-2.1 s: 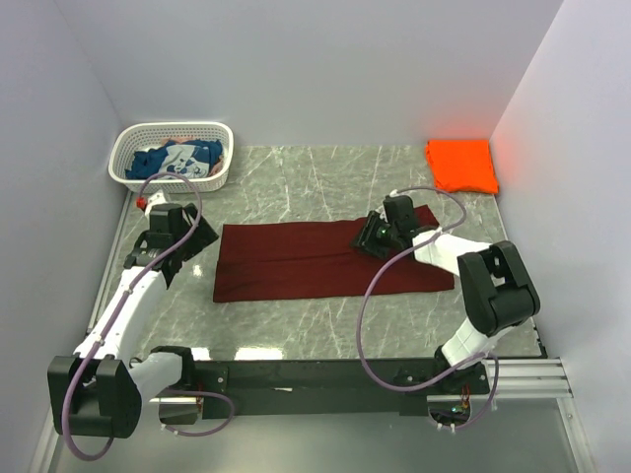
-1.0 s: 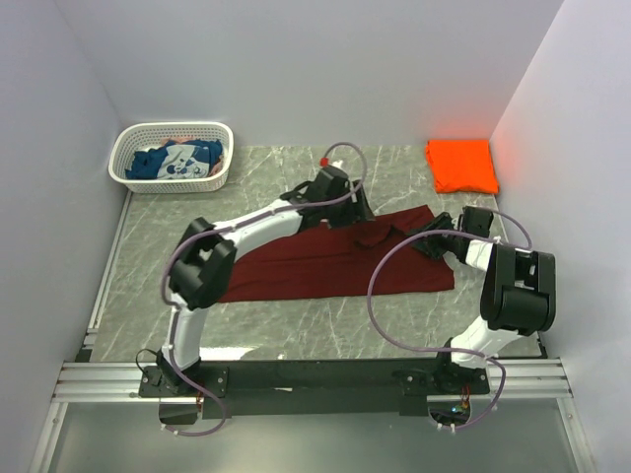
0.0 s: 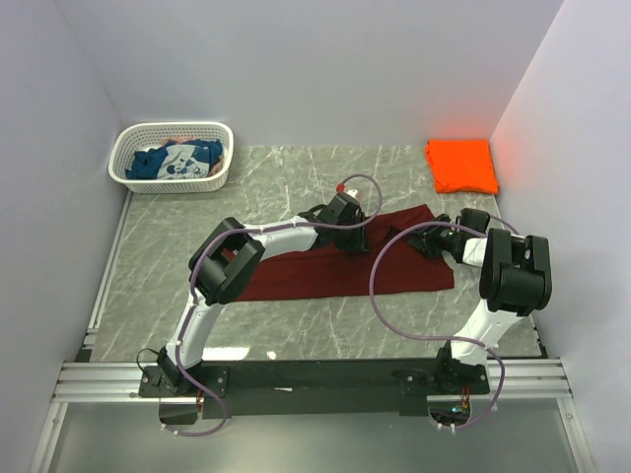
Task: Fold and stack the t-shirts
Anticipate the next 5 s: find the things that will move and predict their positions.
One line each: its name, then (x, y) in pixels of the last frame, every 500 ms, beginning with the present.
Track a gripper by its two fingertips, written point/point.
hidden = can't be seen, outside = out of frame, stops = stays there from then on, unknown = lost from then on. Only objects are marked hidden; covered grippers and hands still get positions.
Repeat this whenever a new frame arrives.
dark red t-shirt: (333, 257) (333, 257) (333, 257) (333, 257) (333, 257) (333, 257) (332, 257) (329, 257) (329, 257) (324, 253) (337, 271)
robot's left gripper: (361, 247)/(370, 247) (361, 247)/(370, 247) (361, 247)/(370, 247) (362, 248)/(371, 247) (361, 248)/(369, 247) (361, 248)/(370, 247) (356, 247)/(378, 245) (337, 230)/(357, 229) (277, 229)/(288, 229) (269, 253)/(280, 252) (307, 301)/(321, 296)
robot's right gripper: (405, 232)/(408, 241) (405, 231)/(407, 242) (406, 229)/(407, 240) (405, 236)/(406, 238) (416, 217)/(416, 217) (415, 220)/(415, 221) (422, 211)/(428, 218) (403, 228)/(410, 234) (388, 261)/(395, 267) (382, 239)/(389, 244) (365, 205)/(372, 209)

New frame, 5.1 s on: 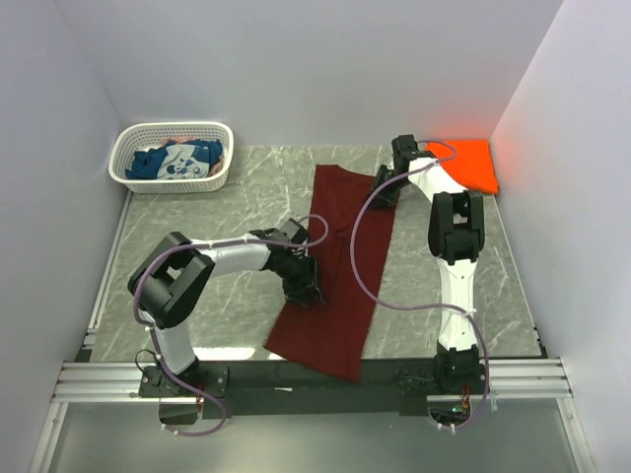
dark red t-shirt: (338, 273) (338, 273) (338, 273) (338, 273) (339, 263) (342, 255) stops
robot's left gripper: (310, 306)/(325, 302) (295, 309)/(321, 296) (266, 313)/(295, 305) (260, 327)/(289, 319) (260, 320)/(288, 310) (265, 320)/(292, 311) (274, 335)/(300, 330) (276, 339)/(302, 335) (277, 341)/(301, 338) (286, 342)/(305, 340) (290, 339)/(301, 338)
robot's right gripper: (363, 203)/(369, 207) (355, 190)/(361, 194) (363, 232)/(374, 234) (340, 272)/(353, 274) (329, 249)/(342, 250) (341, 254)/(354, 255) (380, 319)/(395, 322) (381, 336)/(394, 339) (376, 342)/(386, 345) (381, 345)/(381, 345) (379, 346)/(379, 346)

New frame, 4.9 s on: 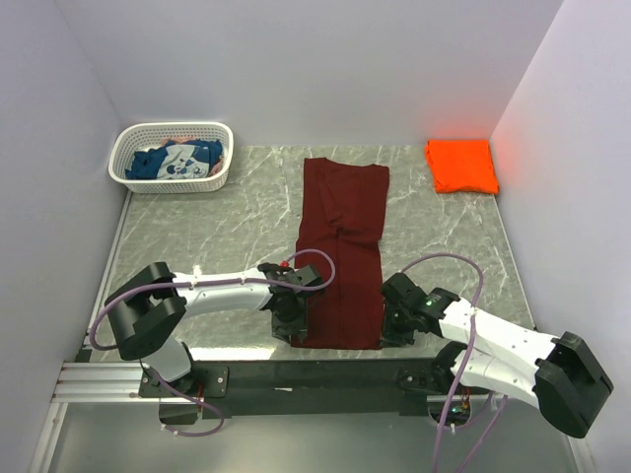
dark red t-shirt: (342, 253) (342, 253) (339, 265) (338, 263) (337, 246) (336, 238) stops
robot's left gripper: (290, 340)/(302, 339) (290, 340)/(300, 340) (291, 356)/(291, 356) (293, 349)/(293, 349) (294, 287)/(294, 287) (294, 253)/(294, 253) (295, 244)/(295, 244) (298, 240)/(298, 240) (277, 242)/(297, 237) (300, 260)/(301, 260) (297, 279)/(297, 279)
robot's right gripper: (379, 345)/(379, 345) (378, 346)/(378, 346) (383, 357)/(383, 357) (386, 348)/(386, 348) (386, 290)/(386, 290) (382, 258)/(382, 258) (379, 251)/(379, 251) (381, 248)/(381, 248) (376, 241)/(384, 243) (343, 256)/(345, 256) (338, 253)/(341, 253)

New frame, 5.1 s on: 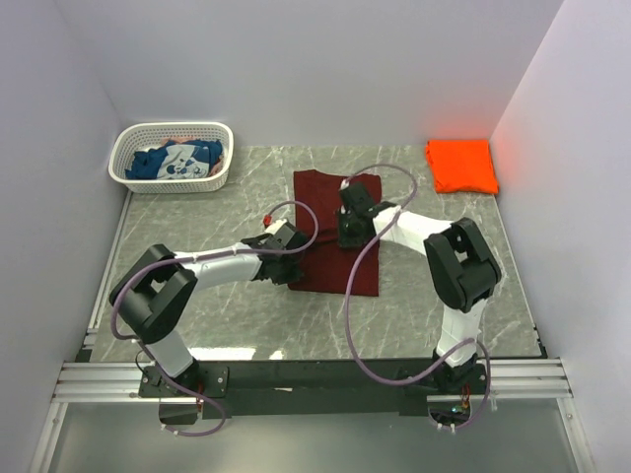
robot's left gripper: (296, 279)/(296, 279) (289, 288)/(289, 288) (301, 280)/(301, 280) (285, 295)/(285, 295) (302, 234)/(302, 234) (290, 244)/(290, 244) (263, 275)/(289, 268) (258, 294)/(285, 289) stops
robot's right gripper: (340, 245)/(342, 245) (349, 233)/(355, 234) (346, 291)/(350, 292) (355, 291)/(359, 293) (355, 237)/(358, 240) (368, 240)/(371, 243) (370, 265)/(384, 269) (362, 305)/(377, 307) (361, 307)/(376, 309) (360, 301)/(375, 303) (363, 305)/(370, 306)

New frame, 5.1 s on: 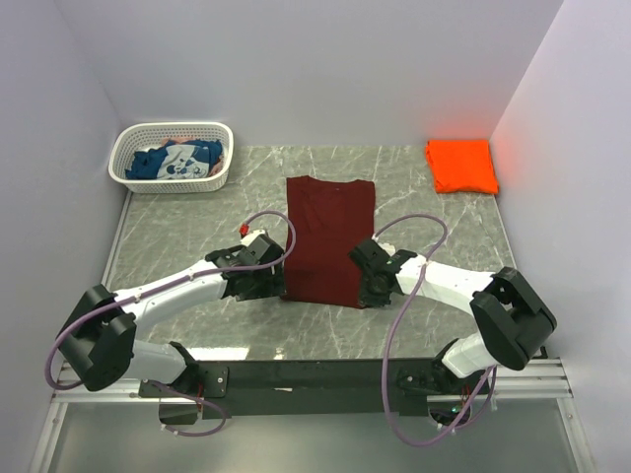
dark red t-shirt: (329, 242) (329, 242) (329, 242) (324, 262) (319, 286) (319, 269) (318, 257) (316, 255) stops
robot's left gripper: (257, 295)/(282, 290) (267, 292)/(284, 289) (276, 293)/(290, 291) (292, 295)/(292, 295) (283, 348)/(283, 348) (277, 298)/(277, 298) (274, 261)/(274, 261) (270, 247)/(270, 247) (270, 245)/(270, 245) (254, 242)/(276, 233) (252, 238)/(274, 229)
robot's right gripper: (363, 305)/(368, 306) (364, 306)/(364, 306) (364, 306)/(364, 306) (364, 308)/(364, 308) (381, 339)/(381, 339) (374, 287)/(374, 287) (369, 242)/(369, 242) (358, 228)/(358, 228) (352, 227)/(352, 227) (356, 224)/(364, 225) (337, 220)/(343, 220)

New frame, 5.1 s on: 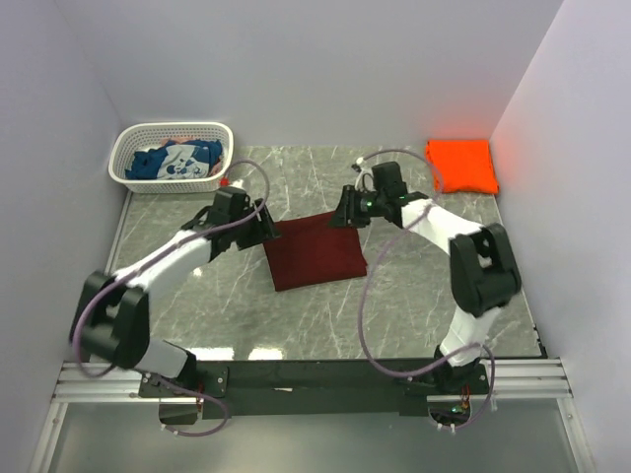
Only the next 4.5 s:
robot's left gripper: (262, 240)/(281, 233) (270, 223)/(283, 215) (261, 214)/(279, 202) (276, 266)/(290, 260) (255, 275)/(267, 265) (214, 239)/(238, 227) (201, 246)/(229, 234) (253, 224)/(273, 213) (263, 231)/(280, 219) (280, 230)/(305, 227)
robot's right gripper: (327, 225)/(333, 225) (332, 212)/(336, 215) (341, 205)/(344, 209) (331, 258)/(334, 261) (344, 267)/(346, 269) (283, 260)/(285, 261) (288, 265)/(290, 268) (325, 212)/(327, 215) (335, 223)/(337, 226) (363, 211)/(376, 218)

